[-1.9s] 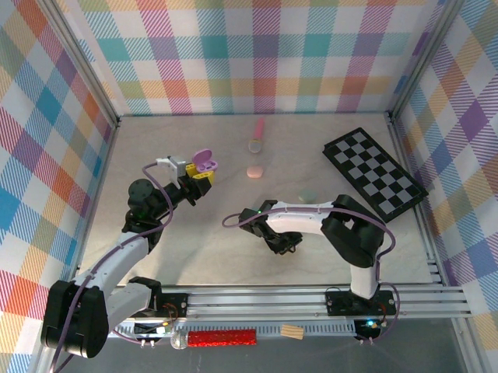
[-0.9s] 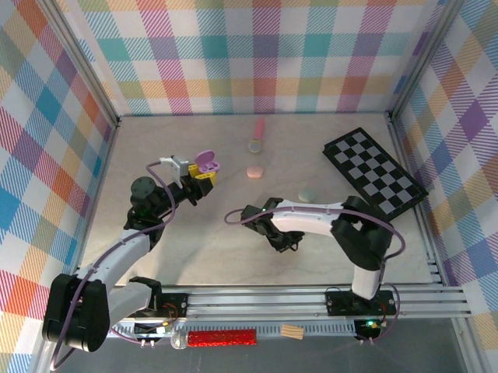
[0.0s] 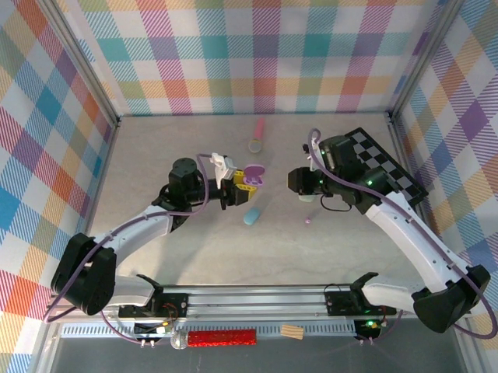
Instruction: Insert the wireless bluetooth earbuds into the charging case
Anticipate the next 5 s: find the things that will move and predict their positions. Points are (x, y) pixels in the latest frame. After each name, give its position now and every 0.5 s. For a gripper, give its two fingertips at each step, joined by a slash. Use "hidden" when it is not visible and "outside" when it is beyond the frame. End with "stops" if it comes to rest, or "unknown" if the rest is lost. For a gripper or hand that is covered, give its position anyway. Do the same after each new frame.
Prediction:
purple charging case: (254, 176) (260, 181) (263, 183) (263, 180) (262, 176) (256, 174) (250, 173) stops
purple earbud: hidden hidden (266, 186) (266, 184) (266, 181) (260, 179) (254, 177) stops
purple earbud: (308, 221) (308, 221) (308, 221) (308, 221) (308, 221) hidden hidden hidden (304, 223) (302, 232) (301, 234)
robot's left gripper: (253, 181)/(256, 189) (263, 188)/(264, 197) (264, 186)/(265, 195) (265, 184)/(266, 193) (261, 180)/(263, 189) (251, 177)/(253, 185) stops
robot's right gripper: (288, 181)/(293, 181) (273, 181)/(277, 180) (270, 184)/(273, 182) (268, 186)/(274, 184) (280, 193)/(293, 187) (306, 210)/(319, 214) (304, 219)/(311, 222) (298, 215)/(305, 218) (295, 211)/(305, 215) (291, 216)/(301, 221) (293, 215)/(306, 220)

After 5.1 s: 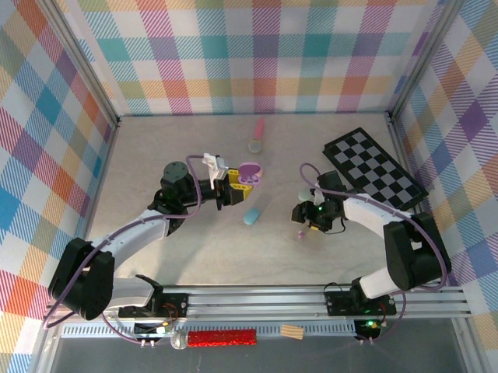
purple charging case: (249, 174) (246, 172) (244, 170) (234, 164) (207, 150) (204, 148) (210, 150) (226, 156) (242, 163) (252, 167) (253, 167)
purple earbud: (254, 179) (251, 176) (249, 174) (239, 167) (213, 152) (211, 150) (216, 153) (230, 160) (244, 167) hidden hidden
purple earbud: (301, 234) hidden hidden hidden (293, 240) (293, 241) hidden hidden hidden (250, 170) (248, 170)
robot's left gripper: (249, 179)/(252, 187) (248, 178)/(251, 186) (248, 176)/(250, 185) (232, 167)/(236, 173) (206, 151)/(211, 157) (206, 152)/(211, 158) (206, 153)/(211, 158) (217, 160)/(222, 166) (241, 168)/(247, 176) (254, 170)/(259, 179) (256, 168)/(260, 177)
robot's right gripper: (293, 220)/(307, 225) (289, 230)/(302, 234) (282, 239)/(295, 243) (282, 240)/(298, 239) (286, 241)/(296, 231) (289, 240)/(295, 233) (291, 240)/(294, 235) (285, 229)/(289, 226) (270, 187)/(273, 187) (252, 168)/(255, 168) (251, 168)/(254, 168)

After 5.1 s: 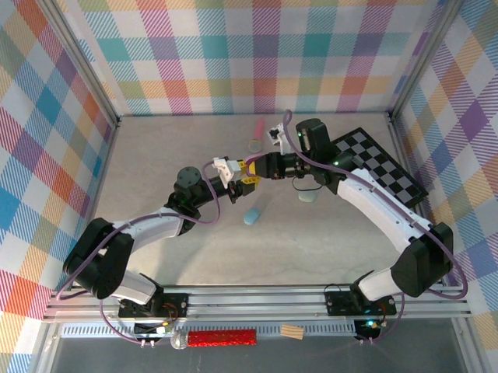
purple charging case: (253, 167) (253, 167) (253, 167) (253, 167) (252, 166) (252, 165) (254, 165) (261, 177) (270, 199) (275, 208) (277, 209)
robot's left gripper: (255, 167)/(260, 176) (255, 169)/(260, 178) (254, 169)/(259, 178) (254, 168)/(259, 178) (252, 166)/(257, 175) (252, 161)/(257, 171) (253, 161)/(259, 174) (242, 172)/(256, 199) (237, 194)/(251, 220) (233, 198)/(247, 223) (203, 181)/(226, 198)
robot's right gripper: (251, 169)/(254, 168) (251, 169)/(255, 169) (251, 167)/(256, 167) (251, 152)/(258, 152) (249, 155)/(256, 155) (254, 158)/(263, 164) (254, 161)/(255, 163) (265, 171)/(268, 172) (273, 197)/(277, 199) (273, 202)/(281, 206) (290, 179)/(314, 184)

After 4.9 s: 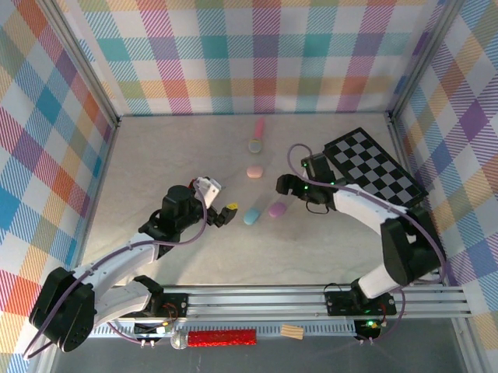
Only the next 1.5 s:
robot's left gripper: (213, 184)/(234, 203) (166, 186)/(194, 191) (163, 187)/(189, 188) (161, 182)/(186, 181)
robot's right gripper: (281, 186)/(303, 192) (328, 184)/(356, 187) (334, 177)/(361, 179) (332, 177)/(358, 178)

